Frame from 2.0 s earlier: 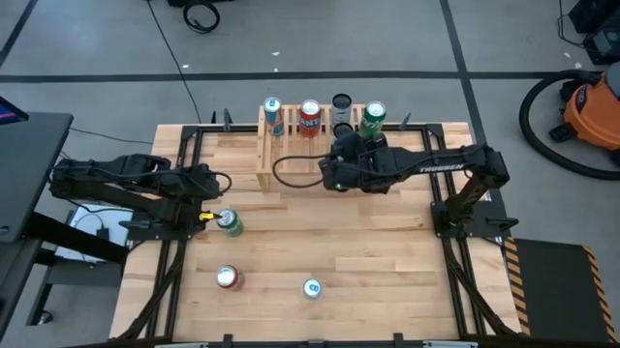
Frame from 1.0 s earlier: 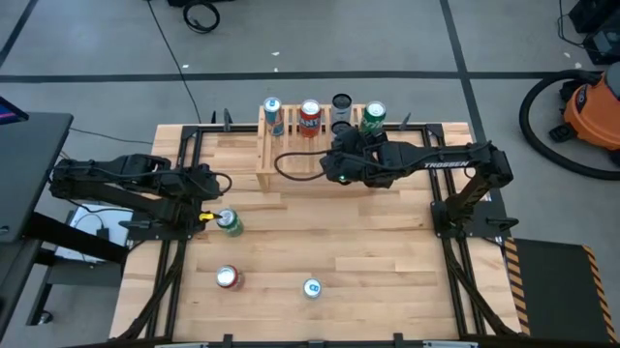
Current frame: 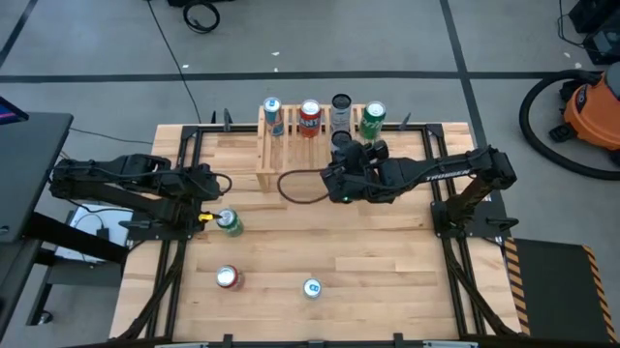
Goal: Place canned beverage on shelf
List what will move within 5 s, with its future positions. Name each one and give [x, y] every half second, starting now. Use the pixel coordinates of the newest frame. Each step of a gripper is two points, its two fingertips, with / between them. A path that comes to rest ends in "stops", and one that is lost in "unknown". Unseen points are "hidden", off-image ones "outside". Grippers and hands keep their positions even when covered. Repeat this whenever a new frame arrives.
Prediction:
robot's right gripper: [332, 156]/[350, 147] [330, 159]/[348, 150] [330, 152]/[347, 143] [330, 150]/[347, 140] [330, 158]/[349, 145] [331, 158]/[351, 144] [332, 156]/[352, 142] [333, 156]/[352, 142] [336, 145]/[357, 130] [332, 145]/[349, 127] [339, 194]/[347, 169]

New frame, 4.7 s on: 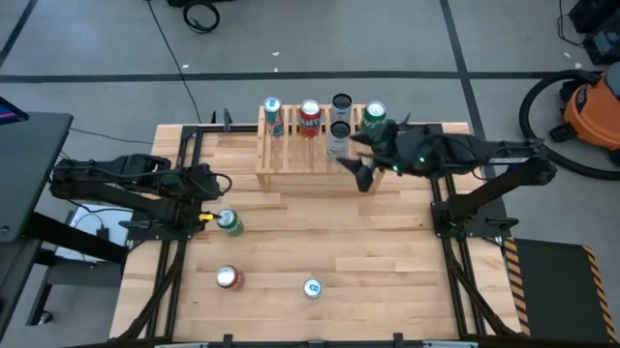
robot's left gripper: [223, 196]/[222, 217] [222, 193]/[224, 214] [217, 198]/[222, 217] [218, 200]/[224, 218] [221, 223]/[226, 241] [219, 251]/[228, 269] [224, 269]/[232, 288] [226, 274]/[233, 293] [234, 269]/[239, 290] [234, 268]/[241, 288] [229, 267]/[239, 285]
robot's right gripper: [336, 159]/[350, 138] [336, 213]/[344, 187] [314, 241]/[321, 214] [310, 248]/[317, 221] [310, 249]/[317, 222] [310, 249]/[317, 222] [311, 255]/[316, 227] [312, 259]/[315, 231] stops

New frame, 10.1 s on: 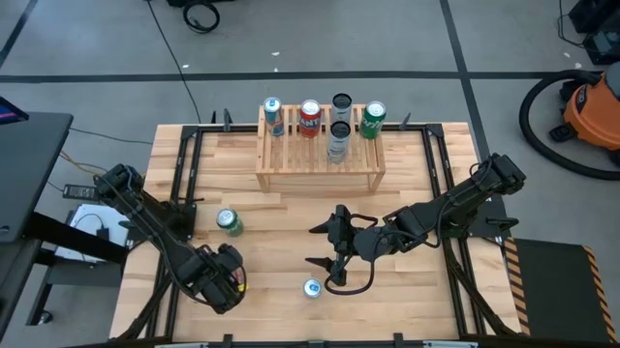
red Fanta can: [232, 280] [237, 271] [243, 263] [252, 235] [260, 195] [269, 164] [278, 152] [283, 147] [284, 146] [288, 148] [293, 151]
robot's left gripper: [221, 272]/[233, 289] [226, 272]/[235, 291] [233, 256]/[241, 276] [248, 220]/[253, 241] [250, 180]/[255, 199] [253, 147]/[258, 166] [272, 140]/[275, 160] [274, 132]/[277, 152] [276, 132]/[279, 151] [285, 133]/[287, 153] [287, 138]/[288, 157]
robot's right gripper: [305, 260]/[309, 232] [299, 257]/[303, 229] [303, 253]/[308, 227] [311, 261]/[314, 235] [316, 262]/[320, 236] [314, 256]/[319, 229] [312, 251]/[317, 225] [312, 252]/[317, 226] [312, 253]/[316, 227] [317, 266]/[319, 239] [317, 268]/[319, 240]

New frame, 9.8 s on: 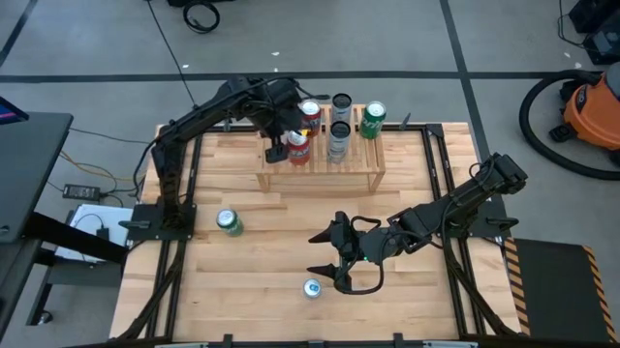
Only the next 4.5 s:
robot's left gripper: [283, 131]/[287, 154] [272, 130]/[276, 155] [258, 129]/[261, 157] [248, 127]/[252, 155] [248, 128]/[252, 155] [244, 126]/[247, 154] stops
robot's right gripper: [307, 270]/[309, 242] [301, 266]/[303, 238] [296, 264]/[291, 236] [289, 245]/[286, 216] [292, 254]/[287, 218] [278, 241]/[283, 207] [272, 199]/[292, 178] [281, 176]/[308, 166] [284, 162]/[311, 155] [283, 153]/[310, 146]

